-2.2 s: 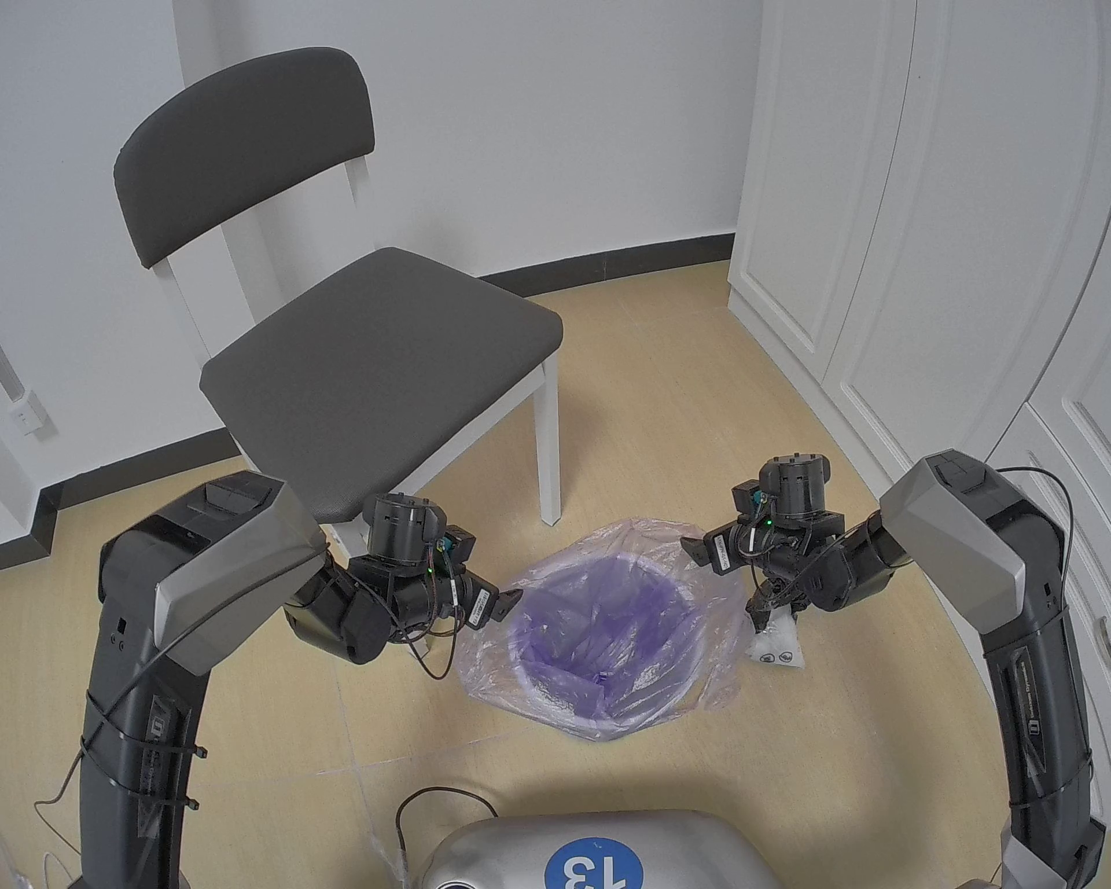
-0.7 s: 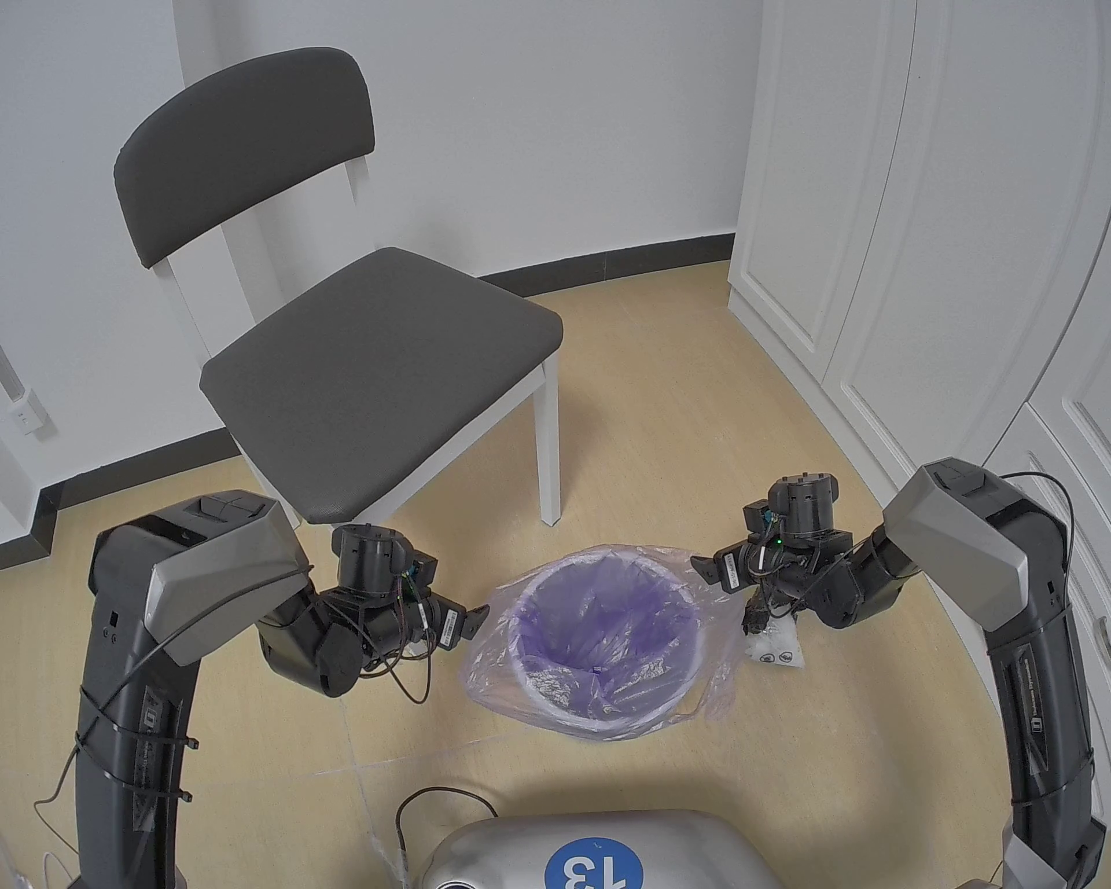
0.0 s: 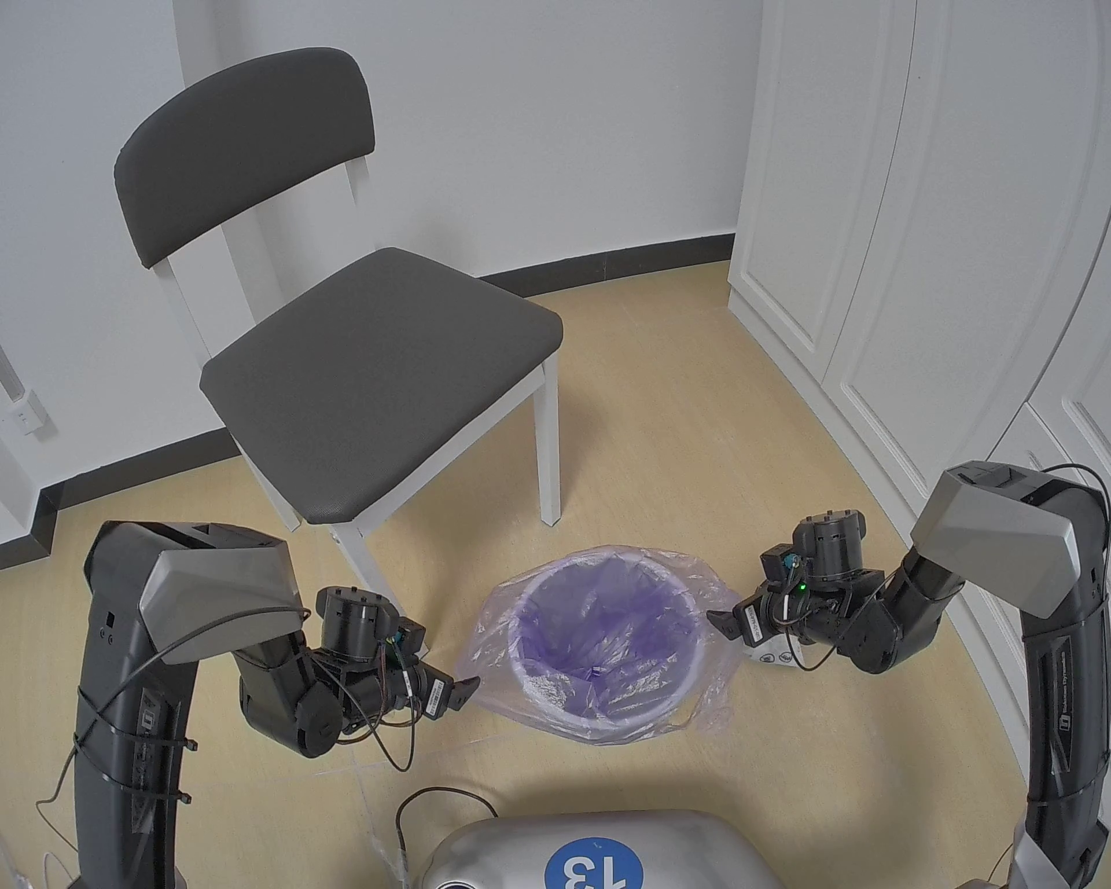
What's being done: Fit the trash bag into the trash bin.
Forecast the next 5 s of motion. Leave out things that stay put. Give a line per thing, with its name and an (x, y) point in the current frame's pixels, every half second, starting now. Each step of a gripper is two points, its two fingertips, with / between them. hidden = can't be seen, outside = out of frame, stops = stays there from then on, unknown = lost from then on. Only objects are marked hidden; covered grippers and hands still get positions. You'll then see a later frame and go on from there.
robot's left gripper: (413, 652)/(478, 688) (424, 649)/(486, 684) (425, 620)/(484, 655) (431, 622)/(483, 665) (424, 627)/(477, 673) (418, 621)/(475, 666) (437, 609)/(499, 646) (458, 586)/(518, 620) (465, 576)/(524, 609) (449, 581)/(510, 615) (437, 574)/(501, 607)
robot's right gripper: (709, 616)/(771, 583) (710, 643)/(769, 609) (718, 602)/(772, 564) (723, 603)/(774, 563) (722, 612)/(769, 568) (744, 570)/(800, 541) (736, 456)/(799, 456) (731, 431)/(792, 440) (734, 548)/(793, 534) (728, 611)/(785, 584) (716, 601)/(771, 573)

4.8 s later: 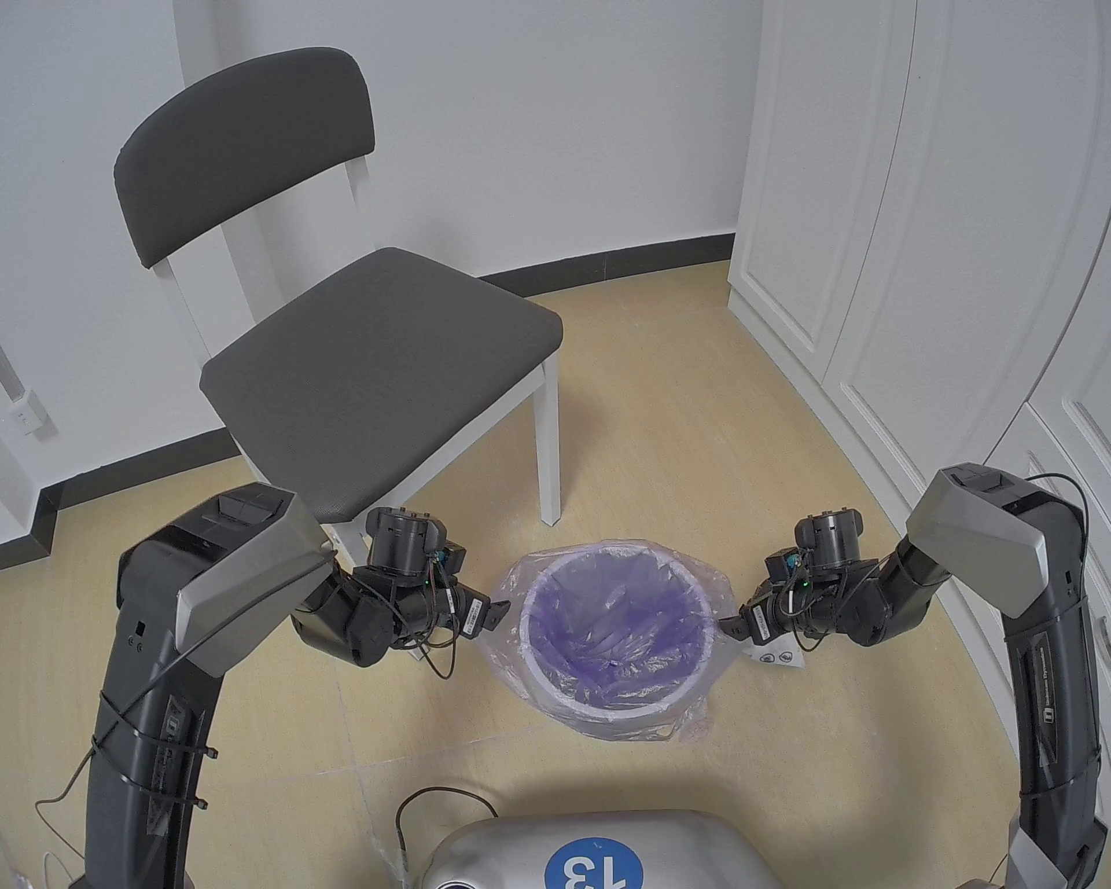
robot's left gripper: (442, 575)/(505, 608) (435, 575)/(499, 608) (440, 591)/(505, 624) (440, 592)/(508, 625) (436, 605)/(508, 638) (426, 595)/(501, 622) (411, 629)/(484, 652) (410, 649)/(481, 671) stops
robot's right gripper: (719, 618)/(774, 589) (712, 573)/(766, 547) (702, 583)/(753, 559) (716, 578)/(768, 557) (770, 554)/(825, 547) (785, 530)/(837, 549) (774, 547)/(825, 568) (770, 578)/(823, 591) (773, 573)/(825, 584) (779, 575)/(815, 582) (796, 570)/(799, 571)

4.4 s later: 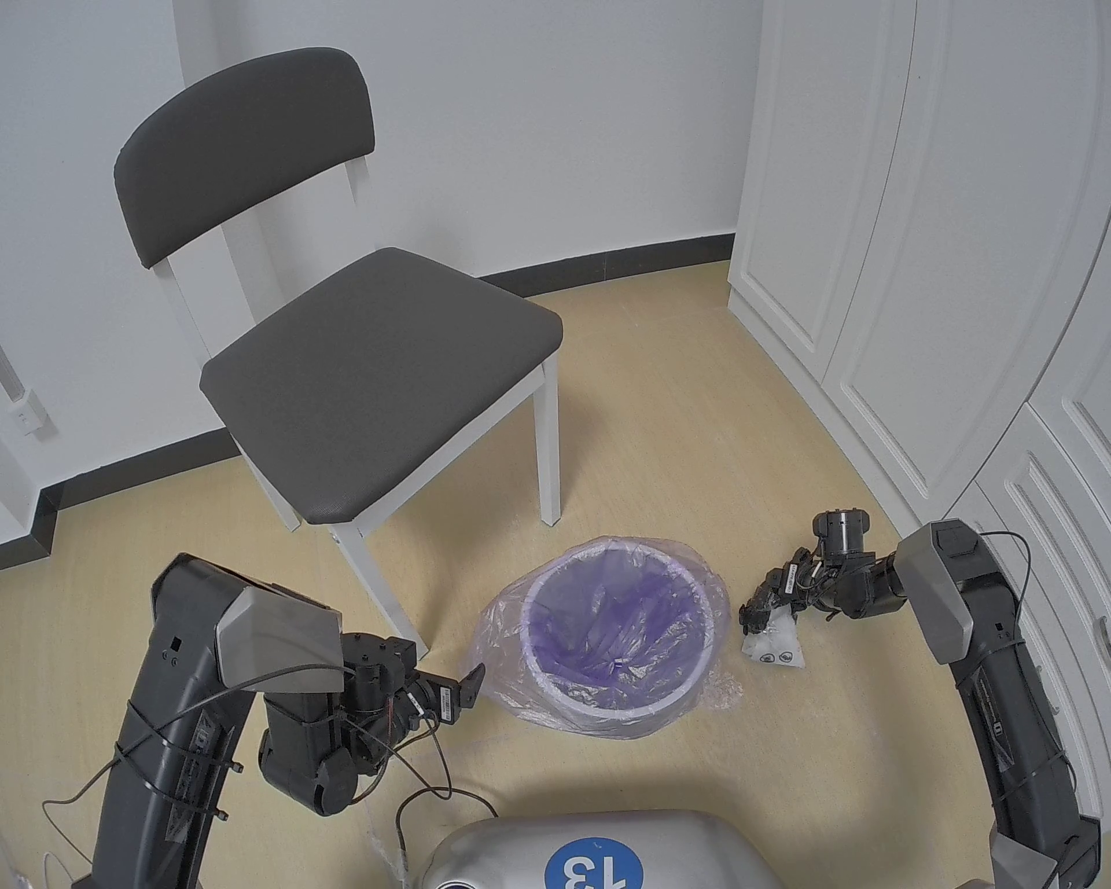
crumpled black and white plastic wrapper: (776, 611) (779, 602) (781, 593) (786, 573) (786, 502) (697, 479) (600, 525) (578, 591) (594, 637) (604, 636) (611, 607)
robot's right gripper: (773, 574)/(821, 584) (795, 574)/(798, 574) (798, 560)/(801, 560) (798, 539)/(801, 540) (806, 467)/(809, 468) (713, 428)/(716, 429) (599, 496)/(604, 496) (590, 567)/(594, 566) (606, 621)/(610, 619) (606, 621)/(611, 620) (628, 581)/(632, 579)

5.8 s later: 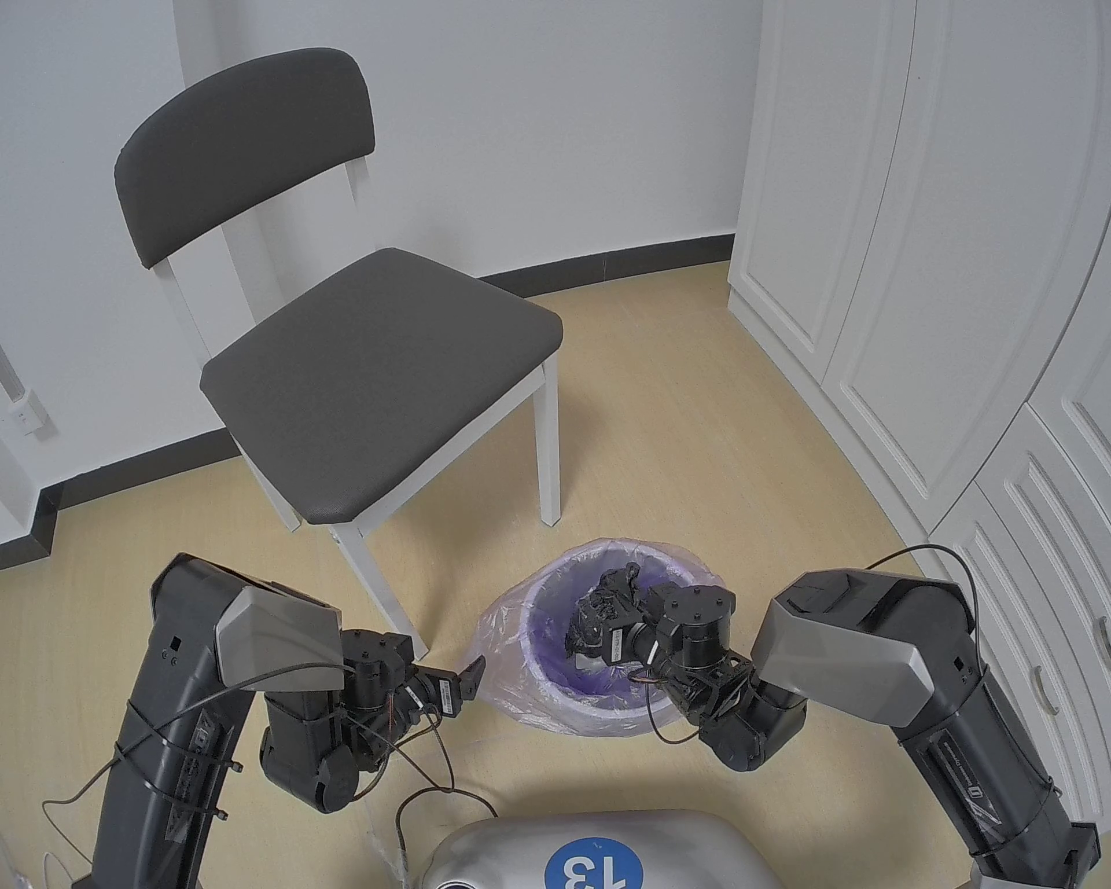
crumpled black and white plastic wrapper: (606, 620) (604, 626) (601, 631) (599, 637) stops
robot's right gripper: (616, 595)/(620, 594) (617, 606)/(621, 606) (582, 614)/(654, 600) (601, 594)/(676, 575) (686, 573)/(757, 559) (672, 556)/(734, 562) (699, 569)/(717, 570) (731, 581)/(733, 581) (734, 567)/(736, 566) (705, 568)/(708, 567) (686, 587)/(689, 585)

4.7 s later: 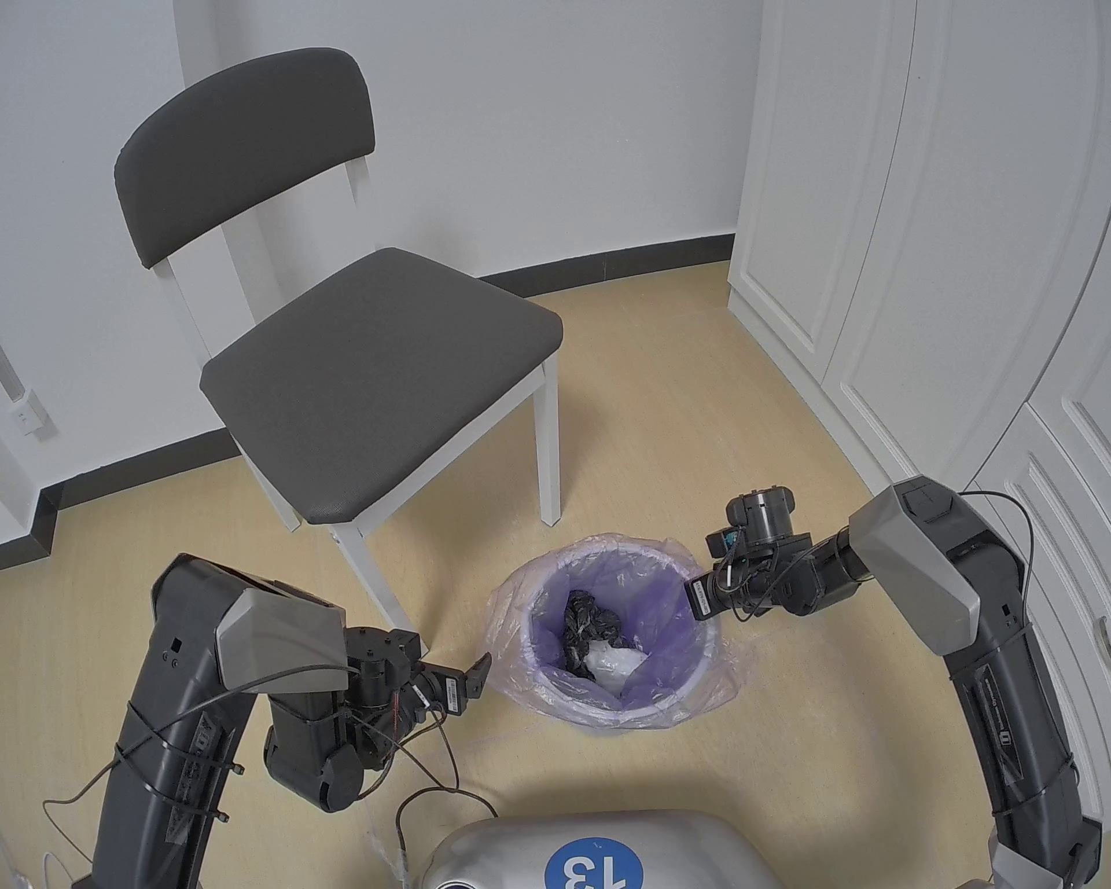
translucent purple trash bag: (614, 632) (611, 634) (594, 649) (590, 651) (592, 648) (592, 648) (592, 648) (590, 644) (583, 648) (580, 648) (581, 658)
round white-rimmed trash bin: (618, 632) (616, 634) (594, 647) (585, 653) stops
crumpled black and white plastic wrapper: (597, 641) (595, 644) (577, 658) (569, 663) (569, 663) (569, 663) (569, 663) (571, 663) stops
robot's left gripper: (417, 643)/(489, 660) (422, 644)/(494, 665) (420, 655)/(492, 679) (415, 634)/(472, 683) (419, 662)/(460, 718) (449, 674)/(483, 736) (471, 692)/(501, 752) (473, 677)/(475, 680) (467, 621)/(468, 624) (458, 596)/(459, 598) (453, 635)/(455, 638)
robot's right gripper: (692, 587)/(695, 586) (687, 588)/(690, 587) (670, 602)/(727, 578) (704, 588)/(760, 565) (743, 558)/(802, 537) (754, 564)/(813, 538) (757, 557)/(816, 530) (764, 536)/(823, 509) (765, 527)/(824, 499) (757, 537)/(816, 509) (749, 552)/(807, 522)

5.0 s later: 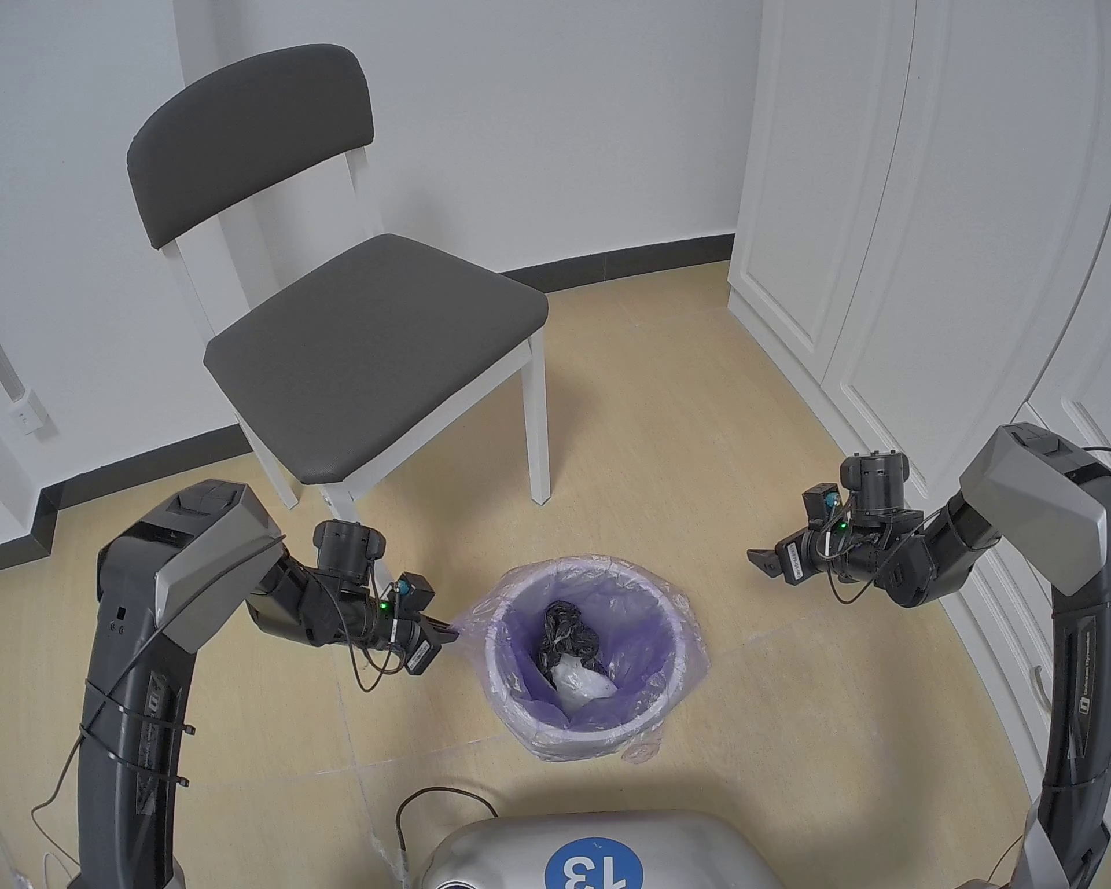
robot's left gripper: (453, 635)/(455, 638) (448, 633)/(449, 636) (455, 600)/(457, 603) (438, 629)/(440, 632) (435, 643)/(437, 646) (452, 669)/(453, 671) (437, 648)/(465, 693) (437, 616)/(474, 675) (411, 628)/(451, 692) (397, 584)/(441, 653) (399, 510)/(439, 582)
robot's right gripper: (749, 552)/(807, 522) (728, 564)/(784, 533) (725, 567)/(781, 536) (720, 571)/(776, 541) (717, 582)/(772, 550) (713, 602)/(767, 565) (718, 600)/(772, 562) (712, 620)/(766, 577) (694, 625)/(745, 581) (710, 626)/(745, 568) (745, 617)/(784, 559)

